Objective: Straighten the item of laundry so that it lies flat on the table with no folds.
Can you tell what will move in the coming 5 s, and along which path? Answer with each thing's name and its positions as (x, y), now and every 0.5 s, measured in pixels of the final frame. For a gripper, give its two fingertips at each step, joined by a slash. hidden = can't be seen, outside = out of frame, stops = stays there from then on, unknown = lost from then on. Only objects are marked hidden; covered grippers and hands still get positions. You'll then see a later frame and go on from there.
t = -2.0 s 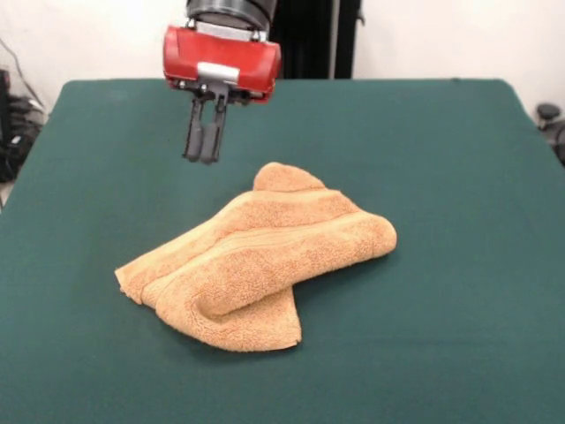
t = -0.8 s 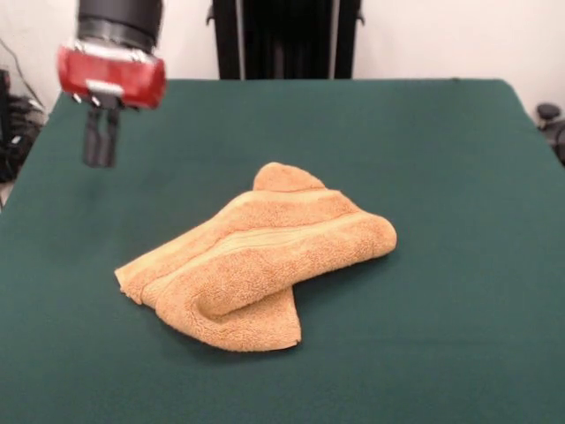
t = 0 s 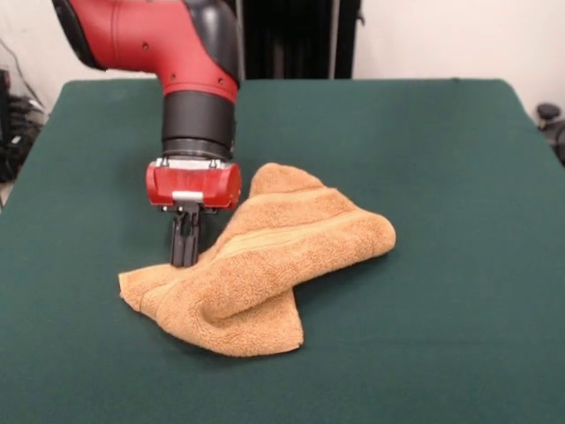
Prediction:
orange towel: (261, 263) (257, 266) (256, 267) (256, 267) (254, 268) (249, 274) (246, 277) (245, 278) (233, 282) (212, 291) (206, 294)
black two-finger gripper with red housing: (177, 266)/(190, 266) (165, 276)/(210, 278) (162, 278)/(208, 280) (162, 279)/(208, 281) (157, 284)/(205, 287) (147, 293)/(197, 297) (138, 298)/(190, 302) (137, 301)/(188, 305) (120, 311)/(172, 312) (94, 326)/(148, 325) (90, 333)/(143, 331)

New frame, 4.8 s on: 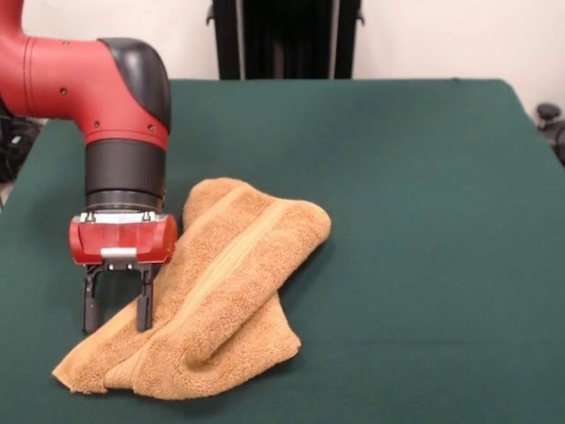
orange towel: (207, 293) (205, 295) (206, 295) (223, 292) (227, 291) (225, 291) (203, 291) (202, 291) (224, 288) (244, 287) (242, 288)
black two-finger gripper with red housing: (90, 332)/(143, 330) (90, 335)/(143, 333) (92, 334)/(145, 333) (124, 325)/(179, 325) (128, 322)/(182, 322) (117, 319)/(172, 321) (75, 316)/(131, 319) (75, 316)/(131, 319) (121, 309)/(174, 312) (166, 312)/(215, 312) (157, 312)/(206, 313)

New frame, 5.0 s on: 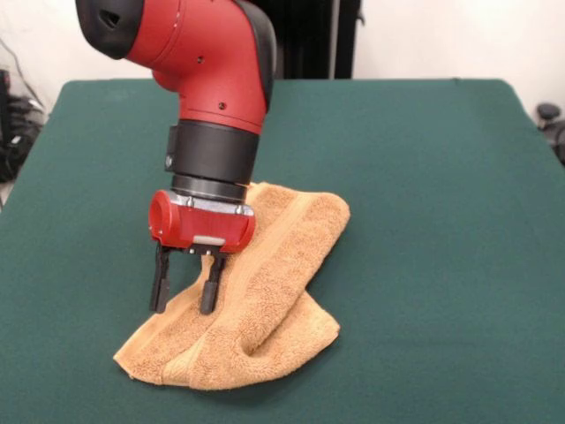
orange towel: (242, 288) (238, 289) (231, 293) (224, 297) stops
black two-finger gripper with red housing: (157, 312)/(206, 313) (149, 316)/(198, 318) (136, 326)/(186, 327) (124, 334)/(176, 335) (122, 336)/(174, 337) (120, 328)/(170, 328) (76, 310)/(129, 312) (29, 298)/(83, 302) (21, 298)/(72, 302) (25, 298)/(74, 302) (45, 299)/(96, 303)

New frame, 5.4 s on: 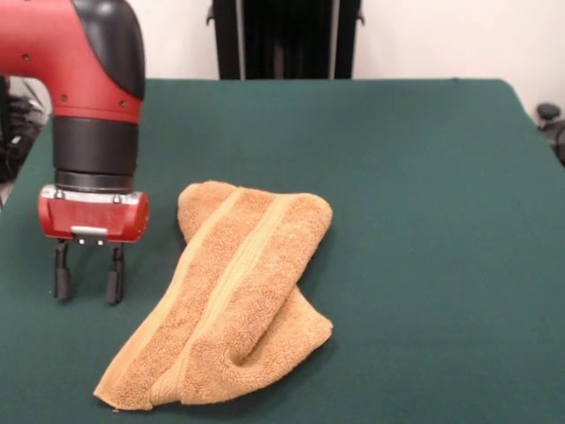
orange towel: (222, 296) (222, 296) (222, 296) (222, 296) (222, 296) (222, 296) (222, 296) (234, 295) (311, 278) (407, 248) (418, 239)
black two-finger gripper with red housing: (62, 299)/(113, 303) (78, 301)/(127, 305) (79, 301)/(129, 305) (79, 302)/(126, 305) (80, 304)/(124, 305) (83, 309)/(125, 307) (85, 312)/(112, 302) (134, 309)/(145, 298) (272, 278)/(277, 266) (386, 229)/(390, 211) (410, 209)/(414, 193)

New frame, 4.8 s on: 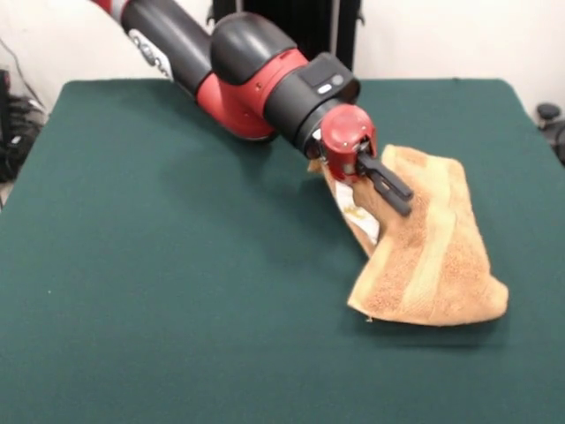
orange towel: (418, 238) (419, 242) (418, 246) (412, 247) (410, 248) (412, 250) (414, 255) (411, 263) (314, 286) (146, 284) (106, 278)
black two-finger gripper with red housing: (407, 213)/(411, 196) (416, 203)/(419, 187) (426, 195)/(433, 176) (410, 213)/(429, 192) (402, 222)/(427, 203) (406, 230)/(436, 212) (413, 238)/(449, 226) (411, 247)/(455, 247) (326, 269)/(370, 282) (172, 268)/(209, 293) (121, 272)/(160, 295)

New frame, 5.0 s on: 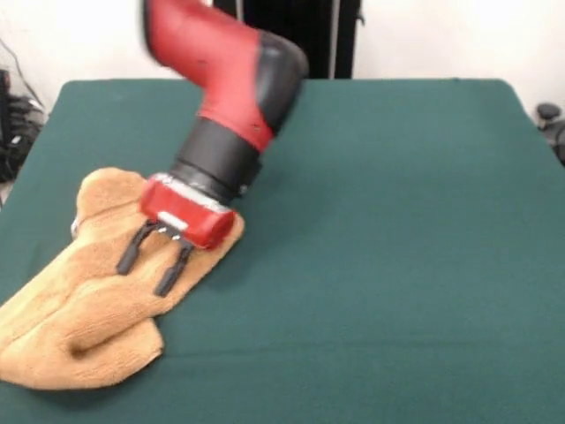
orange towel: (106, 278) (51, 294) (59, 291) (67, 289) (67, 289) (70, 290) (84, 293) (140, 290) (214, 278) (246, 270) (255, 264)
black two-finger gripper with red housing: (121, 272)/(160, 295) (26, 313)/(39, 329) (45, 307)/(35, 321) (77, 306)/(61, 320) (77, 306)/(59, 319) (84, 305)/(62, 317) (113, 302)/(93, 314) (200, 284)/(187, 296) (291, 255)/(285, 266) (340, 231)/(337, 241) (373, 224)/(374, 229)

